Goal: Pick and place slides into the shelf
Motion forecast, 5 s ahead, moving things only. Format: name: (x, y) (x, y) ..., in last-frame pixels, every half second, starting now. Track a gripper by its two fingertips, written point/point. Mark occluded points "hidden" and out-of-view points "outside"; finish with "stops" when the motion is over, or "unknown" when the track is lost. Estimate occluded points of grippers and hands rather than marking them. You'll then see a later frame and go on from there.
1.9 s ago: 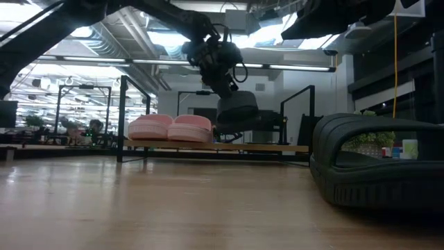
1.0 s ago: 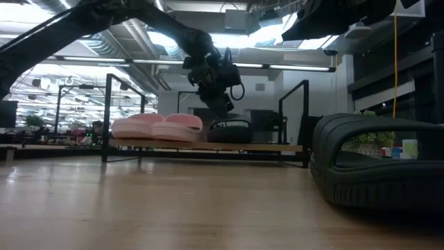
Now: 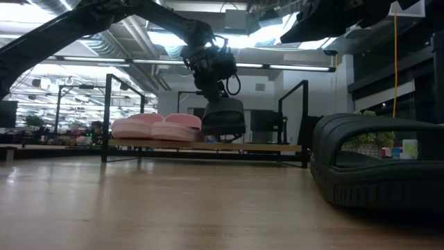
black slide sandal: (223, 118) (223, 120) (220, 126) (220, 128) stops
robot's left gripper: (217, 100)/(217, 100) (218, 99)/(218, 99) (215, 108)/(215, 108) (214, 113)/(214, 113) (217, 120)/(216, 118) (215, 120)/(215, 119) (216, 121)/(216, 119) (215, 124)/(213, 122) (216, 99)/(214, 96) (228, 52)/(226, 47) (245, 23)/(239, 15)

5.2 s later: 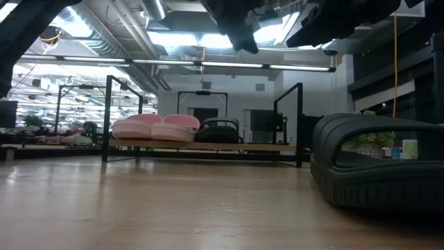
robot's left gripper: (254, 49)/(251, 43) (247, 45)/(247, 40) (189, 30)/(189, 25) (164, 50)/(163, 47) (162, 56)/(162, 53) (162, 57)/(161, 54) (161, 58)/(161, 55) (161, 57)/(160, 54) (160, 57)/(159, 54) (160, 58)/(159, 54) (158, 61)/(157, 58)
robot's right gripper: (288, 44)/(288, 44) (293, 42)/(293, 42) (288, 34)/(288, 35) (270, 25)/(269, 26) outside (301, 11)/(301, 12) (321, 15)/(320, 15) (343, 56)/(342, 56) outside outside outside/(433, 67)

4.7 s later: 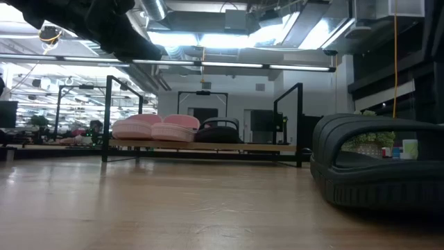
robot's left gripper: (160, 58)/(159, 55) (158, 63)/(156, 60) (157, 63)/(156, 61) (157, 64)/(156, 61) (157, 65)/(155, 62) (157, 65)/(155, 63) (157, 65)/(155, 63) (154, 70)/(152, 68) stops
robot's right gripper: outside outside/(421, 74) (421, 147)/(394, 129) (412, 138)/(392, 119) (416, 152)/(393, 130) (414, 163)/(394, 138) (405, 154)/(399, 144) (394, 146)/(393, 146) (385, 142)/(385, 142) (384, 140)/(384, 140) (400, 151)/(394, 141)

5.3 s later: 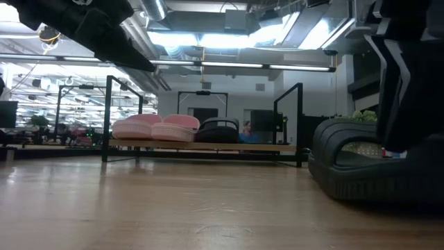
robot's right gripper: (406, 155)/(396, 142) (405, 165)/(389, 140) (404, 163)/(390, 141) (407, 166)/(393, 145) (400, 167)/(387, 146) (399, 167)/(387, 146) (374, 112)/(366, 101) (370, 109)/(360, 96) (420, 153)/(398, 130) (415, 155)/(393, 132) (394, 152)/(378, 131)

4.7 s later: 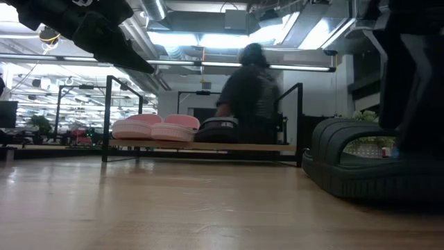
black slide sandal: (384, 161) (382, 162) (382, 162) (380, 162) (377, 161) (375, 159) (370, 152) (336, 116) (305, 81) (280, 60) (256, 39)
robot's right gripper: (411, 153)/(391, 131) (393, 153)/(376, 132) (399, 173)/(385, 148) (394, 168)/(381, 144) (373, 165)/(365, 146) (368, 156)/(367, 154) (362, 136)/(362, 136) (338, 86)/(338, 86) (318, 45)/(318, 45) (295, 21)/(295, 21) outside

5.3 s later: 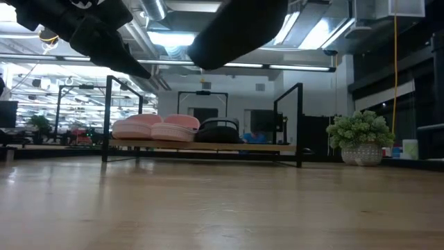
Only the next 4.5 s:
black slide sandal: (241, 26) (243, 43) (253, 64) (262, 85) (265, 94) (264, 98) (262, 112) (261, 115) (260, 118) (263, 121)
robot's right gripper: outside (256, 21)/(256, 21) (262, 46)/(262, 46) (270, 64)/(270, 64) (272, 70)/(272, 70) (270, 75)/(270, 75) (268, 91)/(268, 91) (262, 103)/(262, 103) (260, 103)/(260, 103) (271, 100)/(271, 100)

